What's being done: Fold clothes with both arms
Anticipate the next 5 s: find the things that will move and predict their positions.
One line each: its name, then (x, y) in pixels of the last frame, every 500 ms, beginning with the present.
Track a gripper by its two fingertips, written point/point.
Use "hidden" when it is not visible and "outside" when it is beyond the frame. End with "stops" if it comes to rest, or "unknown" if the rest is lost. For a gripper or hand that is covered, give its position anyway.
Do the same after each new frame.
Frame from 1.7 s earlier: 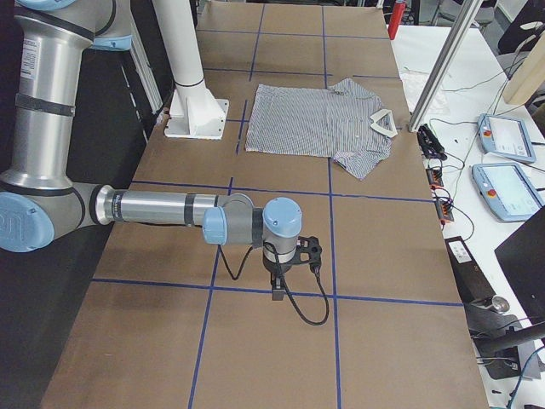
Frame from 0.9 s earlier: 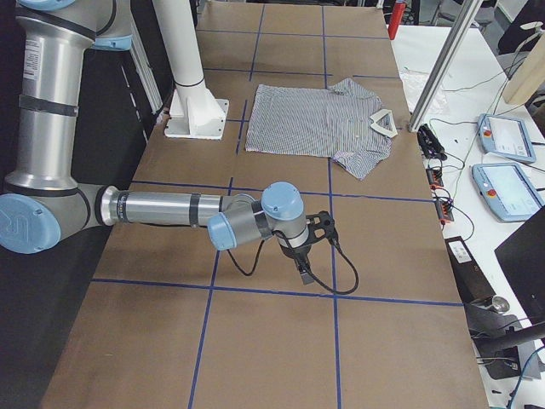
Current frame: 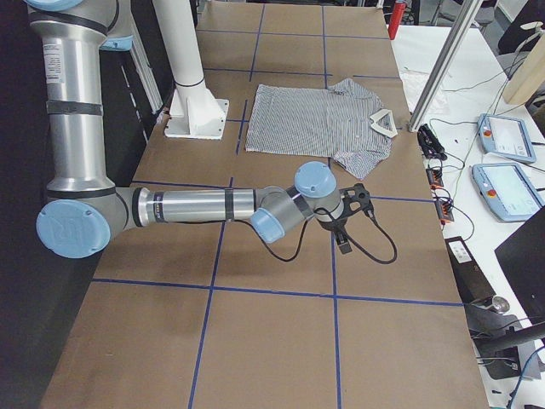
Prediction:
robot's right gripper: (336, 222)/(346, 248) (351, 171)/(354, 193) (363, 160)/(364, 176) (359, 169)/(359, 183) (358, 172)/(359, 183) (359, 171)/(360, 182) (359, 173)/(360, 182) (360, 174)/(360, 176) (364, 160)/(364, 160) (358, 139)/(358, 139) (355, 133)/(355, 133)

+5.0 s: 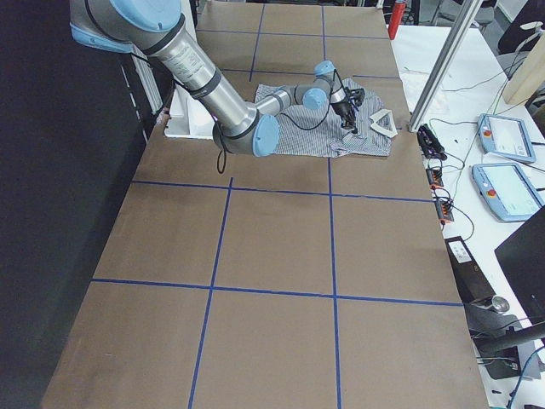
robot's left gripper: outside outside outside (341, 17)/(332, 23) (343, 41)/(340, 46) (351, 66)/(350, 71) (349, 76)/(349, 81) (348, 79)/(348, 84) (348, 81)/(348, 82) (351, 82)/(351, 82) (350, 95)/(350, 95)
robot's right gripper: (355, 133)/(355, 133) (355, 123)/(354, 129) (363, 114)/(363, 127) (367, 130)/(371, 145) (359, 149)/(366, 166) (358, 151)/(365, 169) stops

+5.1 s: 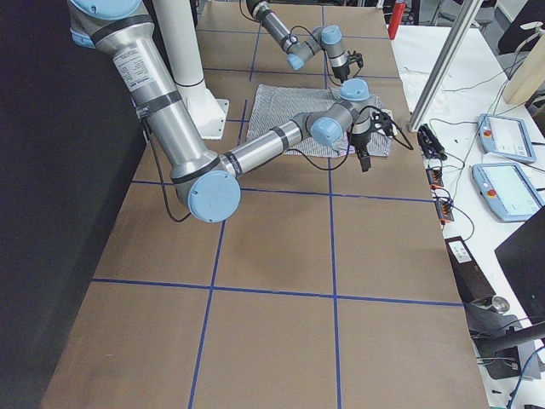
robot's left gripper: (348, 100)/(348, 100) (346, 105)/(346, 106) (343, 97)/(342, 105) (331, 83)/(329, 92) (311, 72)/(307, 79) (283, 70)/(282, 74) (267, 81)/(268, 84) (264, 84)/(265, 88) stops
robot's right gripper: (358, 153)/(365, 171) (358, 153)/(364, 171) (353, 149)/(359, 166) (325, 129)/(327, 146) (281, 123)/(278, 140) (254, 123)/(247, 136) stops

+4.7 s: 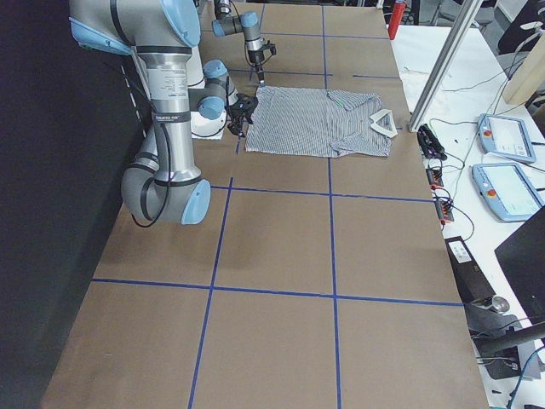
striped polo shirt: (319, 123) (319, 123) (319, 123) (319, 123) (319, 123) (319, 123) (319, 123) (319, 123) (319, 122) (305, 118) (290, 114)
robot's left gripper: (262, 87)/(263, 89) (261, 87)/(262, 90) (261, 89)/(261, 89) (261, 89)/(261, 89) (261, 89)/(261, 89) (261, 89)/(261, 89) (260, 89)/(260, 89) (260, 89)/(260, 90) (260, 89)/(260, 89) (252, 75)/(252, 75) (236, 44)/(236, 44)
robot's right gripper: (251, 125)/(244, 137) (251, 125)/(244, 137) (252, 124)/(244, 137) (251, 129)/(244, 140) (249, 141)/(244, 148) (249, 144)/(243, 152) (249, 145)/(244, 152) (249, 146)/(245, 151) (249, 147)/(249, 147) (246, 128)/(246, 128) (232, 103)/(232, 104)

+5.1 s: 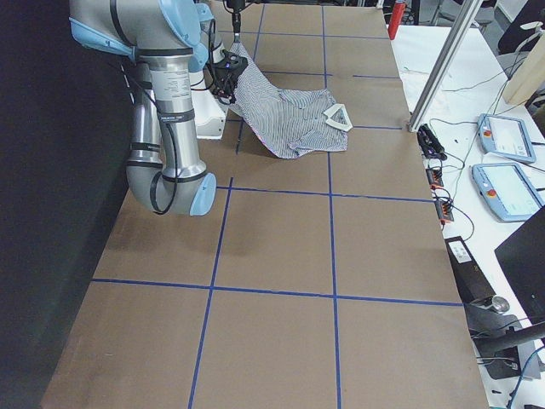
striped polo shirt: (286, 113) (293, 116) (301, 118) (306, 120) (309, 121) stops
robot's left gripper: (238, 45)/(238, 45) (264, 48)/(264, 48) (293, 53)/(293, 53) (320, 65)/(320, 65) (329, 73)/(330, 73) (327, 78)/(327, 78) (321, 85)/(321, 85) (319, 81)/(318, 85) (311, 69)/(309, 77) (296, 74)/(295, 79) (283, 87)/(283, 91)
robot's right gripper: (234, 102)/(234, 103) (263, 100)/(262, 100) (301, 109)/(301, 109) (326, 123)/(326, 124) (336, 134)/(336, 134) (337, 141)/(337, 141) (337, 143)/(337, 143) (340, 140)/(337, 146) (339, 133)/(334, 149) stops

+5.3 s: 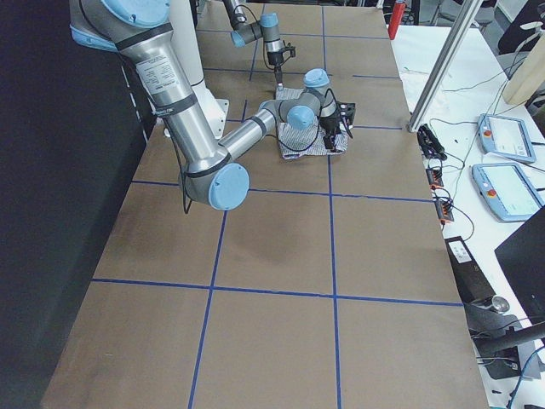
striped polo shirt: (312, 123) (312, 123) (312, 122) (314, 118) (316, 115) (321, 111) (332, 107) (342, 102) (347, 101) stops
robot's left gripper: (281, 89)/(281, 92) (279, 91)/(279, 94) (279, 93)/(279, 93) (280, 92)/(280, 92) (297, 83)/(297, 83) (339, 79)/(339, 79) (370, 70)/(370, 70) (368, 63)/(368, 71) (365, 59)/(363, 69) stops
robot's right gripper: (338, 135)/(334, 151) (338, 137)/(334, 153) (338, 137)/(334, 154) (337, 138)/(333, 154) (337, 138)/(333, 154) (337, 138)/(333, 154) (337, 137)/(333, 153) (337, 135)/(333, 151) (354, 117)/(346, 133) (353, 110)/(346, 125) (347, 116)/(342, 126)

